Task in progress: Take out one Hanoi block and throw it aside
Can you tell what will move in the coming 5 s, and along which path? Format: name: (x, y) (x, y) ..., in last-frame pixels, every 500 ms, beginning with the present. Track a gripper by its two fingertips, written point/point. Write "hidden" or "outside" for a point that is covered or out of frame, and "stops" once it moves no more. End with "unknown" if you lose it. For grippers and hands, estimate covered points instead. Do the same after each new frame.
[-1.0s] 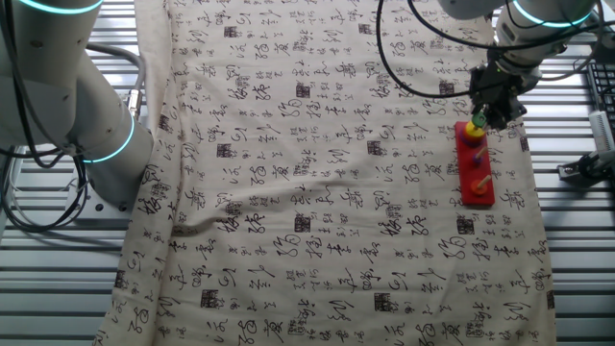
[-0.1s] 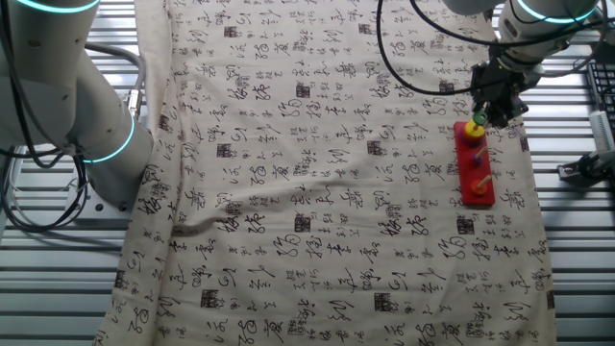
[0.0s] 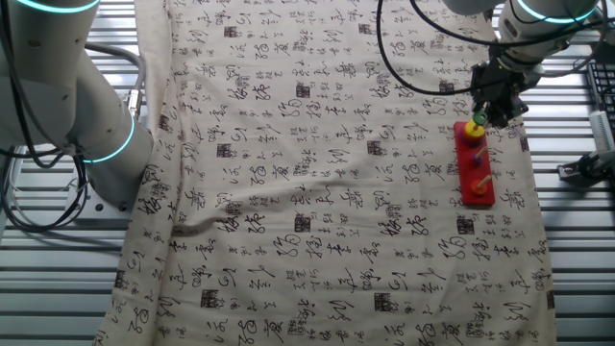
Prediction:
green ring block: (480, 118) (476, 117) (473, 115) (461, 117) (452, 118) (443, 121) stops
black robot gripper: (476, 112)/(485, 124) (472, 111)/(482, 122) (469, 109)/(479, 121) (457, 111)/(467, 123) (448, 112)/(457, 124) (439, 115)/(449, 127) stops

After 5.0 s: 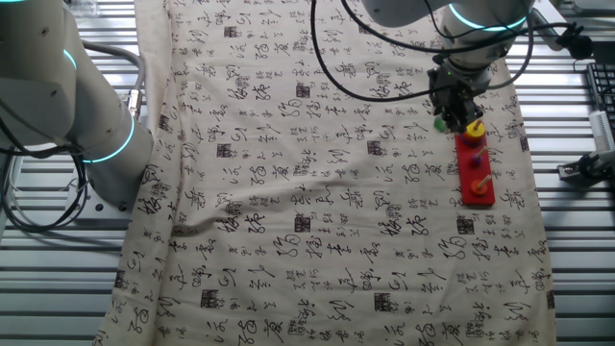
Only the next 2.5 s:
green ring block: (441, 124) (441, 138) (441, 153) stops

